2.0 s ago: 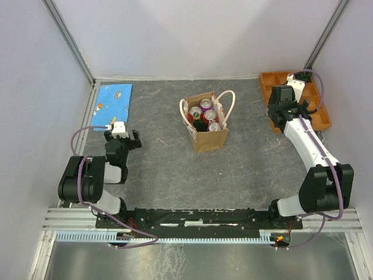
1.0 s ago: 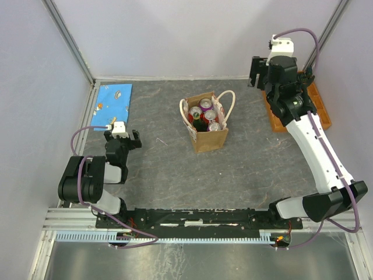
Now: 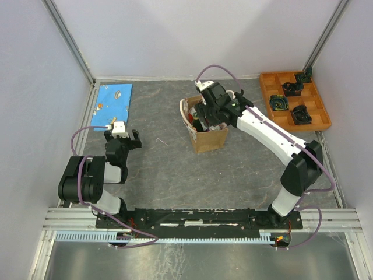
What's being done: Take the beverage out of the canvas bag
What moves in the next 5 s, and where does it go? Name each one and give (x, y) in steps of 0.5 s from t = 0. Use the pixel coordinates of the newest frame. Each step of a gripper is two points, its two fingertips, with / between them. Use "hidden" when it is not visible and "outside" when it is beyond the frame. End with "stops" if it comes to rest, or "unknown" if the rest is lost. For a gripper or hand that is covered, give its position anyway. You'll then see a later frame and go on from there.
purple Fanta can: (214, 130) hidden hidden hidden hidden hidden hidden hidden hidden (232, 127) (226, 121)
robot's right gripper: (204, 125)/(219, 118) (204, 134)/(221, 127) (205, 131)/(222, 126) (206, 133)/(220, 129) (207, 133)/(220, 129) (208, 117)/(222, 112) (210, 92)/(226, 87) (263, 67)/(282, 69) (244, 112)/(260, 113) (225, 121)/(240, 120) (217, 115)/(231, 114)

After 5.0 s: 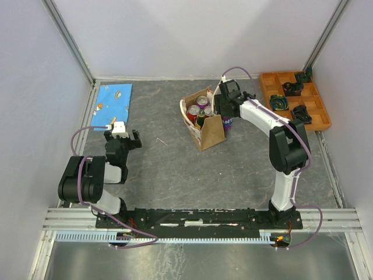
canvas bag: (204, 120) (193, 120) (183, 121) stops
purple Fanta can: (227, 121) (216, 123) (206, 126) (234, 122) (242, 117) (238, 113) (238, 113) (238, 113) (238, 113) hidden hidden
red Coca-Cola can: (208, 116) (197, 117) (188, 118) stops
purple Fanta can: (202, 106) (194, 106) (188, 107) (189, 107) (189, 107) (189, 107) (189, 107) (189, 107) (189, 107) hidden hidden
red Coca-Cola can: (194, 114) (184, 113) (177, 112) stops
green glass bottle: (200, 121) (188, 121) (177, 121) stops
robot's right gripper: (217, 116)/(231, 115) (208, 118)/(221, 115) (199, 123)/(212, 119) (226, 119)/(240, 116) (232, 110)/(247, 109) (229, 109)/(247, 110) (231, 93)/(251, 94) (197, 78)/(208, 73) (187, 98)/(193, 95) (183, 115)/(194, 109) (184, 122)/(199, 113)

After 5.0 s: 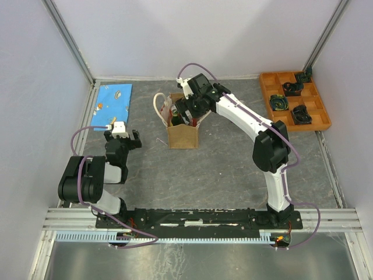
red Coca-Cola can: (191, 118) (191, 118) (191, 118) (191, 118) (189, 97) hidden hidden (220, 100) (218, 110) (216, 115) (219, 114)
robot's right gripper: (184, 122)/(199, 113) (184, 124)/(199, 115) (185, 123)/(197, 116) (185, 123)/(196, 115) (183, 101)/(195, 93) (204, 65)/(222, 57) (231, 77)/(249, 73) (214, 99)/(229, 94) (211, 112)/(225, 107) (210, 114)/(224, 110) (209, 113)/(227, 109)

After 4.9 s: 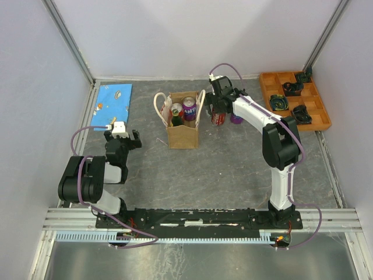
robot's right gripper: (209, 113)/(227, 109) (213, 97)/(232, 92) (202, 65)/(219, 59) (183, 84)/(189, 81) (179, 100)/(187, 96) (179, 104)/(192, 98) (181, 104)/(195, 99) (181, 102)/(194, 99) (183, 98)/(196, 97) (183, 100)/(196, 98) (182, 103)/(196, 99)

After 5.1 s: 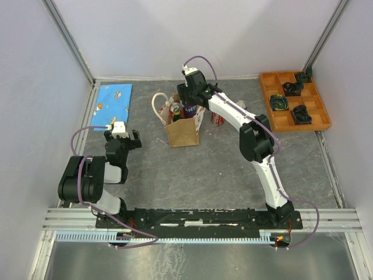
purple Fanta can: (189, 108) (189, 109) (191, 105) (189, 96) (202, 80) (221, 80) (228, 122) (221, 129) (220, 134) stops
robot's right gripper: (182, 103)/(196, 100) (183, 103)/(194, 100) (182, 101)/(194, 97) (181, 92)/(194, 88) (188, 72)/(202, 66) (222, 80)/(239, 75) (218, 119)/(233, 115) (214, 123)/(228, 121) (213, 127)/(227, 126) (213, 122)/(232, 119) (210, 83)/(230, 80)

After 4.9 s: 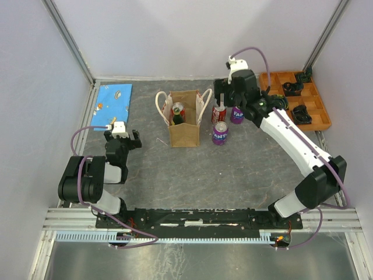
red Coca-Cola can: (178, 111) (178, 111) (178, 111) (178, 111) (178, 111) (178, 111) (179, 110) (185, 105) (190, 80) (246, 93) (246, 122)
robot's right gripper: (214, 98)/(235, 95) (190, 74)/(207, 69) (178, 90)/(192, 85) (173, 104)/(188, 98) (170, 112)/(185, 106) (171, 113)/(183, 109) (172, 113)/(184, 108) (175, 104)/(187, 99) (180, 78)/(195, 73) (229, 73)/(246, 72) (240, 114)/(256, 115)

